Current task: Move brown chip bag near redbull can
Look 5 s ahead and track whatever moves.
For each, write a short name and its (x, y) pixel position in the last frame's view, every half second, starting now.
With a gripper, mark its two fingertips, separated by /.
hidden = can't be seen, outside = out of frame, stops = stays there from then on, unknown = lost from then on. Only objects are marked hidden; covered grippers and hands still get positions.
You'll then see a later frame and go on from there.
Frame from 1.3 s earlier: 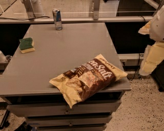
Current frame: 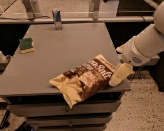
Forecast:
brown chip bag: (88, 79) (88, 79) (87, 78) (89, 72) (97, 58) (97, 56) (97, 53) (98, 42) (97, 34) (94, 29) (90, 26)
robot gripper with yellow fingers: (112, 84)/(117, 50) (105, 86)/(109, 59) (102, 82)/(104, 66) (103, 71)/(104, 65) (109, 52)/(110, 49) (109, 50)/(110, 47) (109, 48)/(109, 45) (109, 39)/(109, 36) (107, 32)/(107, 30) (103, 27)/(103, 25) (98, 24)/(98, 22)

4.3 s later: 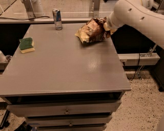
brown chip bag: (95, 30) (91, 27) (88, 24) (85, 24) (81, 23) (79, 23) (78, 23) (80, 23) (83, 24) stops
robot gripper with yellow fingers: (105, 28)/(105, 26) (100, 25)/(100, 23) (95, 21)/(95, 19) (91, 21)/(91, 19) (88, 21)/(88, 19) (86, 21)/(86, 19) (85, 21)/(85, 19) (84, 23)/(86, 18) (79, 27)/(87, 17) (79, 29)/(87, 17) (84, 30)/(91, 17)

